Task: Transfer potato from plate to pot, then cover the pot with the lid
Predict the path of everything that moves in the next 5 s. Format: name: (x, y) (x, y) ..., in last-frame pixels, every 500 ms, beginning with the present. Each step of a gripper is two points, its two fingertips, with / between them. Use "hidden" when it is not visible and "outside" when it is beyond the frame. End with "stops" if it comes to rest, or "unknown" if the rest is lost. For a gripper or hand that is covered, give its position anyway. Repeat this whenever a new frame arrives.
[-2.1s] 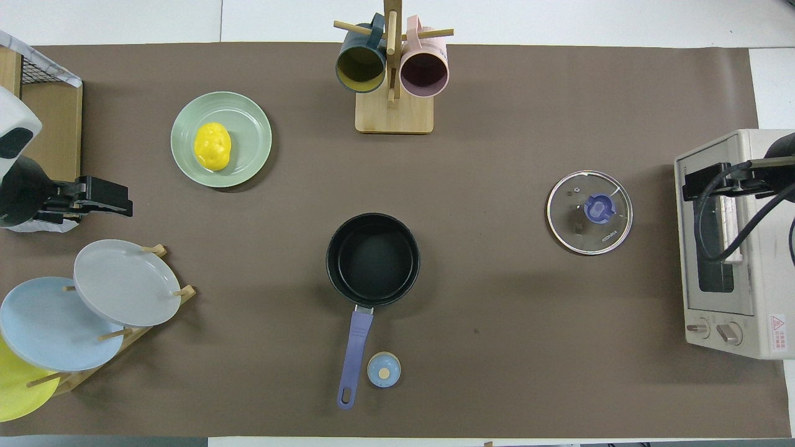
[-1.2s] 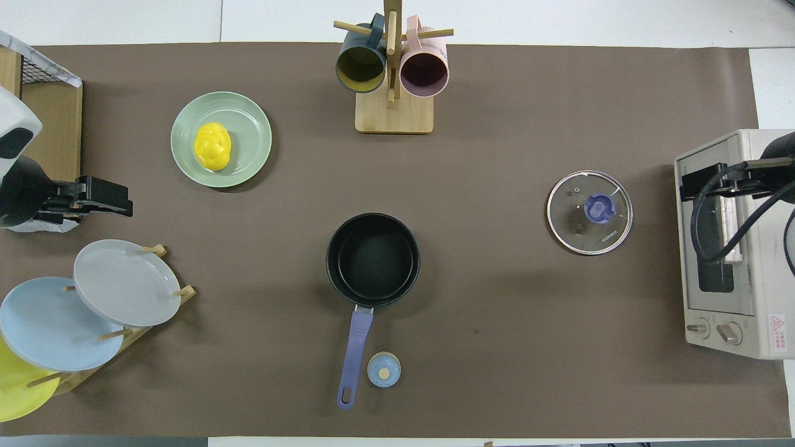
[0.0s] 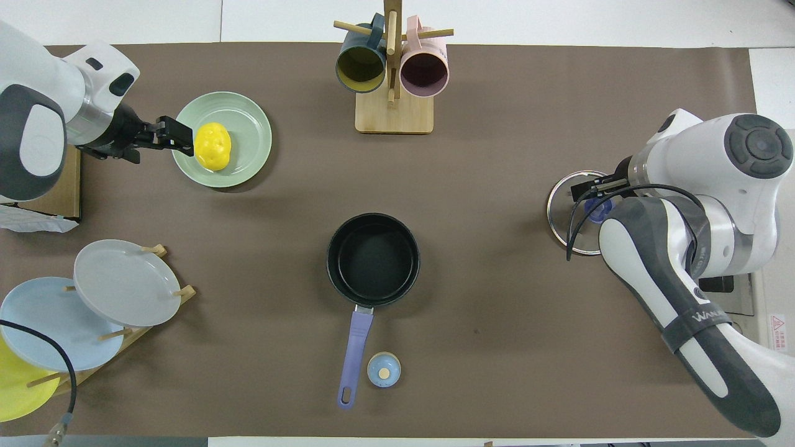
yellow potato: (212, 147) (212, 147) (212, 147) (212, 147) (211, 146) (205, 149) (248, 191) (365, 259) (378, 274) hidden (378, 276)
glass lid with blue knob: (589, 212) (589, 212) (589, 212) (589, 212) (586, 212) (587, 211) (588, 206) (589, 196) (582, 190) (573, 189) (549, 194)
robot's left gripper: (187, 148)/(136, 156) (222, 141)/(176, 146) (227, 141)/(182, 144) (229, 140)/(186, 142) (224, 144)/(193, 145) (212, 134)/(178, 138) (262, 184)/(223, 192) (386, 253)/(352, 258) (393, 270)/(362, 274) stops
robot's right gripper: (625, 183)/(578, 193) (612, 193)/(569, 204) (614, 201)/(571, 211) (612, 202)/(573, 212) (606, 203)/(577, 211) (604, 203)/(575, 210) (609, 197)/(580, 205) (609, 184)/(578, 193) (605, 175)/(572, 185) (594, 176)/(562, 187) (569, 181)/(535, 192)

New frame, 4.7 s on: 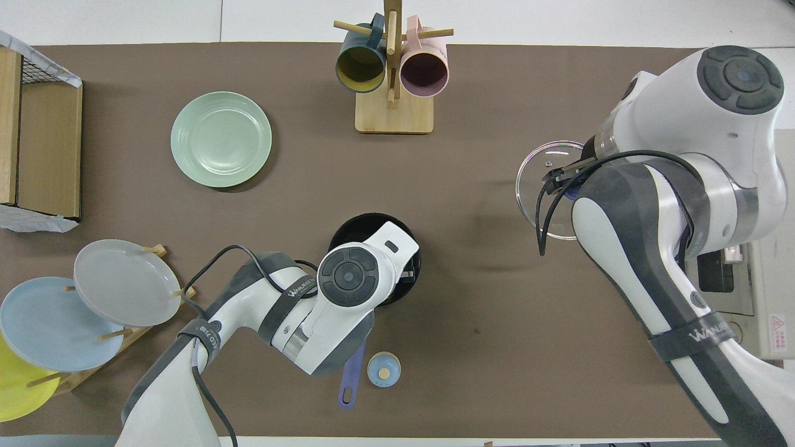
glass lid with blue knob: (565, 190) (541, 196) (520, 201) (418, 241) hidden hidden hidden hidden hidden hidden hidden
robot's left gripper: (395, 273)/(365, 276) (394, 265)/(351, 267) (321, 221)/(265, 229) (146, 199)/(81, 204) (101, 192)/(30, 196) (86, 189)/(13, 193) (99, 191)/(28, 194) (104, 191)/(33, 193) stops
robot's right gripper: (588, 176)/(554, 187) (563, 183)/(529, 193) (544, 188)/(510, 198) (434, 241)/(398, 249) (389, 261)/(354, 267) (391, 253)/(357, 257) stops

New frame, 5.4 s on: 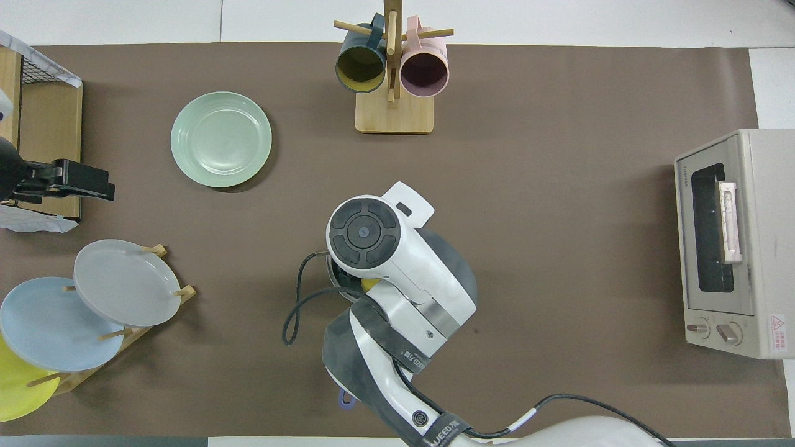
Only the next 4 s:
robot's right gripper: (407, 250)/(358, 254) (468, 218)/(411, 219) (558, 187)/(498, 191) (655, 171)/(592, 170) (708, 192)/(640, 194) (724, 194)/(656, 197) (724, 194)/(656, 197) (737, 192)/(669, 193) (748, 192)/(680, 192)

